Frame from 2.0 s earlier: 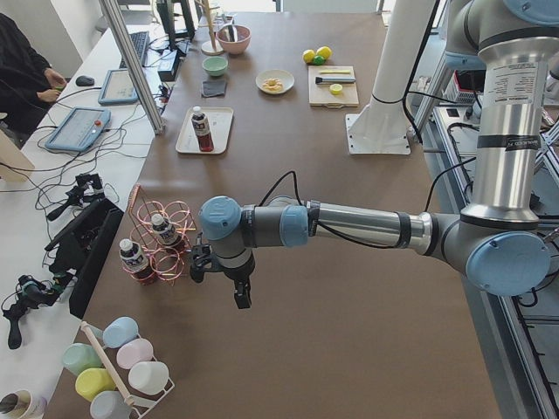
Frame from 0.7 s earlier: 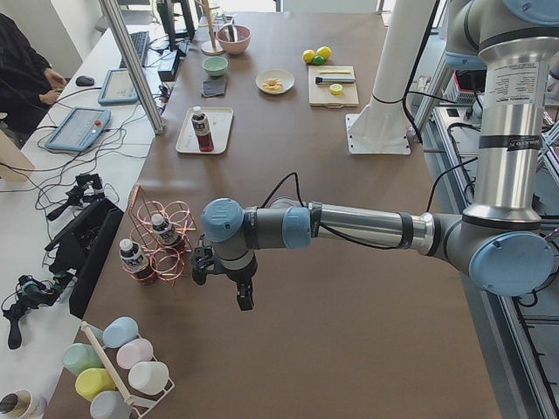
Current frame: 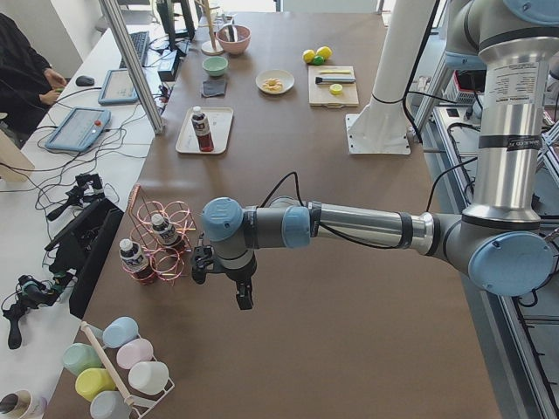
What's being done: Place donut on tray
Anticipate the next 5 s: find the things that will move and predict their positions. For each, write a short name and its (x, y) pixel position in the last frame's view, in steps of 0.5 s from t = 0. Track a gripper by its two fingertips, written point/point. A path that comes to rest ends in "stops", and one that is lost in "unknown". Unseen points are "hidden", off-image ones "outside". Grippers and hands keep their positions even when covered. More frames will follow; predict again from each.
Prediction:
right gripper: outside outside outside outside outside outside outside (264, 34)/(268, 30) (270, 51)/(273, 46) (276, 67)/(278, 63) (278, 74)/(279, 69)

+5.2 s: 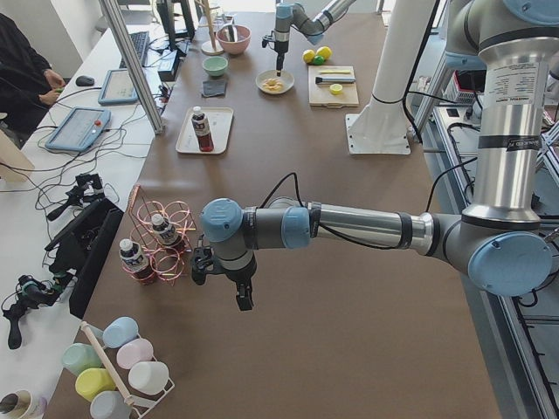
cream round plate: (275, 81) (274, 83) (266, 77) (258, 71) (234, 82) (221, 94) (214, 103) (206, 113) (205, 117) stops
golden twisted donut: (273, 85) (272, 85) (264, 80) (255, 74) (231, 85) (218, 96) (210, 106) (202, 116) (201, 119) stops
right gripper: (279, 76)/(279, 72) (279, 74)/(279, 72) (272, 69)/(273, 67) (265, 63)/(266, 61) (245, 74)/(247, 72) (235, 85)/(236, 83) (228, 95)/(230, 93) (222, 105)/(224, 103) (223, 96)/(228, 93) (226, 84)/(235, 79) (230, 69)/(242, 64)

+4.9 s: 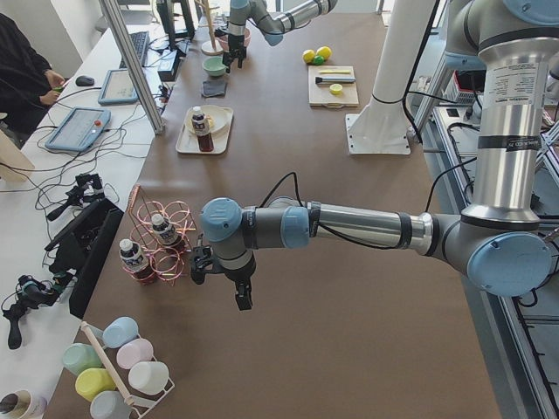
right gripper: (228, 72)/(240, 67) (244, 45)/(251, 40) (261, 17)/(262, 13) (266, 15)/(267, 11) stops

